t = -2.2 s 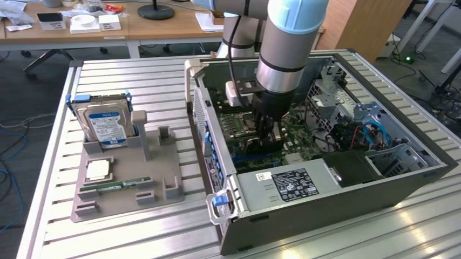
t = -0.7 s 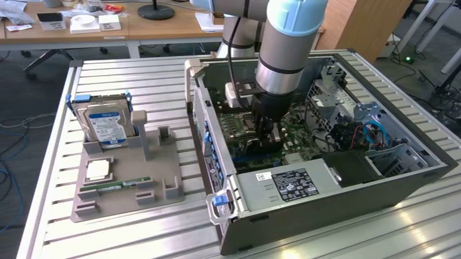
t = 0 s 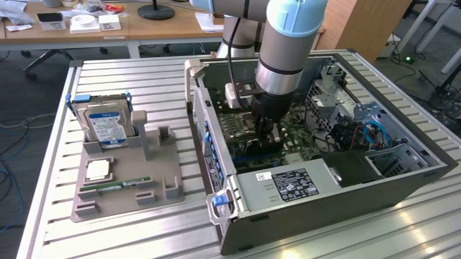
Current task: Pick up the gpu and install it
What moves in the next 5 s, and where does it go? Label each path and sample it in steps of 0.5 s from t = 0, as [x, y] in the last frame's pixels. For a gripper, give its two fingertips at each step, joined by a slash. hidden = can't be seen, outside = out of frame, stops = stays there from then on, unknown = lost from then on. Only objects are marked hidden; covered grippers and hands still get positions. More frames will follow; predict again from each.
gripper: [258, 144]/[260, 150] [258, 144]/[260, 150] [258, 144]/[260, 150] [258, 144]/[260, 150] [257, 144]/[259, 150] [257, 144]/[259, 150] [257, 144]/[259, 150] [257, 144]/[259, 151] [256, 142]/[260, 152] [257, 138]/[261, 148] [259, 132]/[263, 142]

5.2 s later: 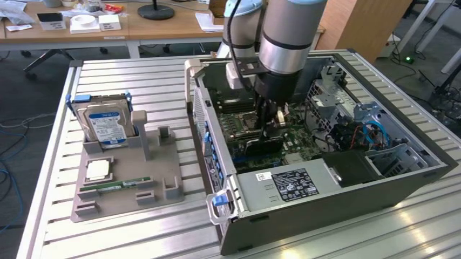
gripper: [260, 129]/[264, 140] [261, 123]/[266, 133] [263, 119]/[267, 130] [264, 115]/[268, 126] [264, 114]/[269, 124] [264, 114]/[269, 124] [264, 114]/[269, 124] [265, 116]/[268, 123] [266, 119]/[266, 120] stops

